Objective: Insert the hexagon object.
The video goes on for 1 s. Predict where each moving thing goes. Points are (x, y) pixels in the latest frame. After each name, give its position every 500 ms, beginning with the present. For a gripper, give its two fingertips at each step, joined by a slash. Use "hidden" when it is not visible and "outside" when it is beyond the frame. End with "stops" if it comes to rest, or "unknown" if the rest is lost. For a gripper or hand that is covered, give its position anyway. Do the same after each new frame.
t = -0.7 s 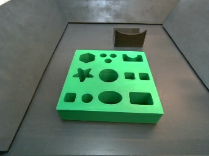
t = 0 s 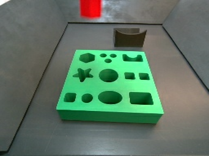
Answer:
red hexagonal peg: (90, 3) (80, 20) (81, 36)
robot gripper: outside (69, 16)/(91, 17) (72, 36)/(91, 38)

